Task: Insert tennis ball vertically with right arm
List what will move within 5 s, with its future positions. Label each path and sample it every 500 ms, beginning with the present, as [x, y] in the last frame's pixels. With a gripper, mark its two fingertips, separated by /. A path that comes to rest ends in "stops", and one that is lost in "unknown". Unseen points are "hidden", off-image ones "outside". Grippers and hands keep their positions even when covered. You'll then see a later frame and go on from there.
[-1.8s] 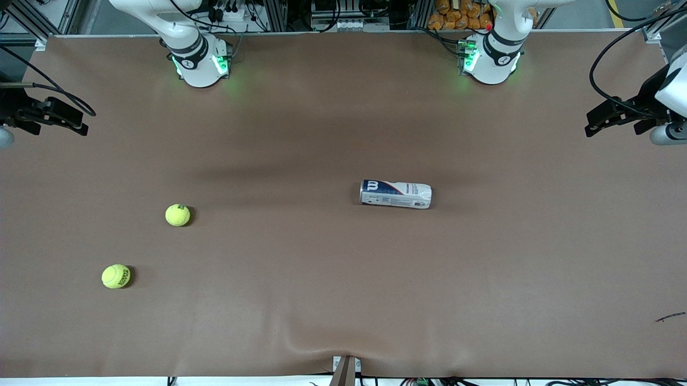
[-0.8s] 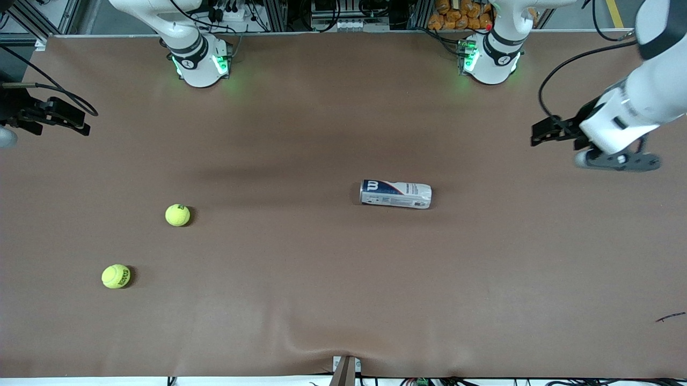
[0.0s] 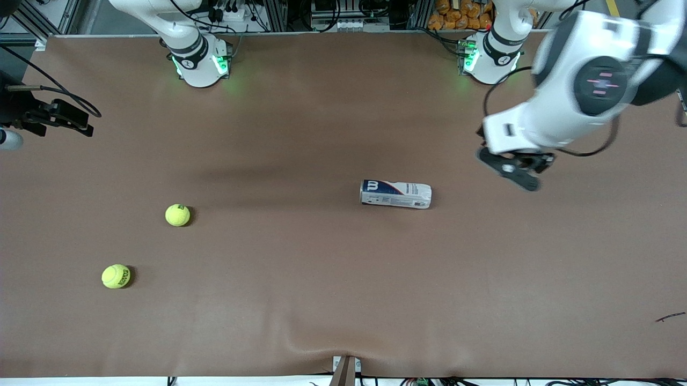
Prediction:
robot's left gripper: [485, 143]/[518, 165] [458, 152]/[473, 184] [432, 165]/[436, 198] [406, 173]/[408, 203] [401, 181]/[402, 210] [392, 179]/[391, 207] [394, 180]/[391, 207] [398, 182]/[395, 208] [400, 184]/[398, 206] [400, 187]/[398, 206] [395, 186]/[394, 206]
robot's right gripper: [47, 132]/[90, 132] [49, 133]/[92, 133] [50, 134]/[93, 134] [57, 151]/[98, 152] [69, 153]/[108, 158] [129, 172]/[162, 181] [151, 191]/[179, 201] [158, 201]/[181, 214] [168, 204]/[190, 217] stops

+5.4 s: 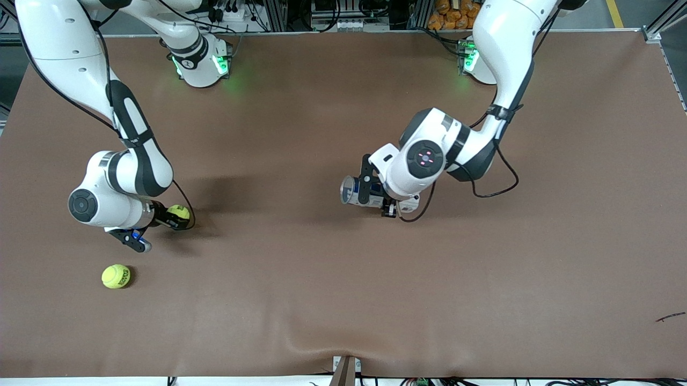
tennis ball can: [380, 197] [356, 195] [332, 190] [309, 182] [293, 174] stops
yellow tennis ball: [178, 216] [159, 214] [145, 209] [185, 196] [252, 174] [290, 154] [292, 157] [290, 167] [293, 170] [295, 175] [299, 184]
robot's left gripper: [384, 187]/[382, 208] [361, 188]/[358, 209] [336, 186]/[332, 208] [301, 174]/[299, 195] [292, 170]/[291, 190] stops
robot's right gripper: [170, 212]/[186, 222] [155, 211]/[172, 221] [125, 205]/[144, 216] [171, 202]/[190, 215] [249, 165]/[269, 180] [280, 144]/[299, 158] [281, 146]/[300, 160] [275, 145]/[301, 165] [265, 152]/[291, 173] [164, 199]/[188, 221] [111, 252]/[134, 274]

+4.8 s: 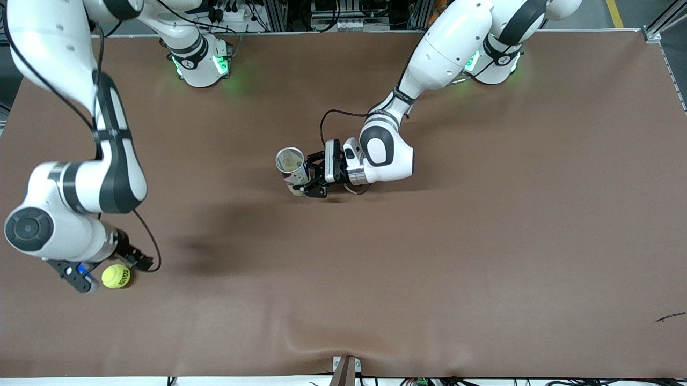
yellow tennis ball: [116, 277] [116, 277] [116, 277] [117, 276] [115, 276] [147, 251] [195, 214] [270, 171] [292, 155] [293, 161] [294, 167]
robot's right gripper: [123, 240]/[147, 261] [86, 265]/[105, 287] [97, 269]/[114, 291] [104, 263]/[119, 285] [107, 267]/[118, 282] [122, 257]/[135, 272] [185, 208]/[202, 223] [265, 161]/[282, 177] [284, 144]/[300, 160] [278, 142]/[300, 165] [269, 146]/[292, 171]

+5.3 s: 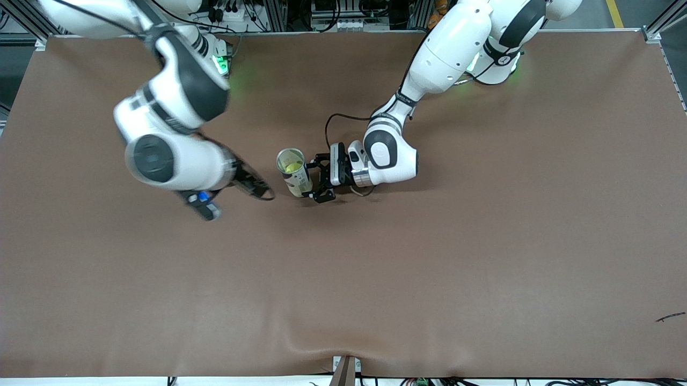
robot's left gripper: [303, 168]/[302, 194] [311, 167]/[311, 193] [333, 160]/[333, 186] [375, 171]/[371, 199] [414, 180]/[410, 209] [457, 185]/[454, 216] [497, 166]/[505, 200] [512, 142]/[543, 165] [518, 119]/[561, 123] [564, 126]/[609, 124] [575, 125]/[621, 122]
robot's right gripper: [233, 162]/[259, 184] [180, 178]/[210, 194] [122, 189]/[158, 198] [68, 172]/[108, 175] [33, 134]/[74, 135] [24, 119]/[66, 122] [24, 123]/[65, 129] [31, 125]/[73, 129] [33, 124]/[76, 124] stops

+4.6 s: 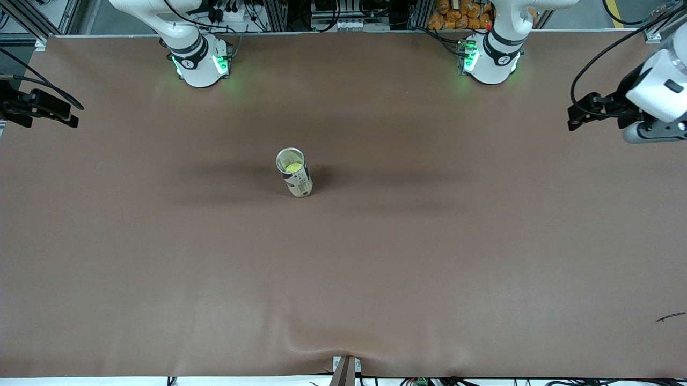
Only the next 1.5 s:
robot's left gripper: [571, 128]/[617, 125] [578, 124]/[624, 121] [597, 127]/[643, 121] [595, 127]/[641, 121]

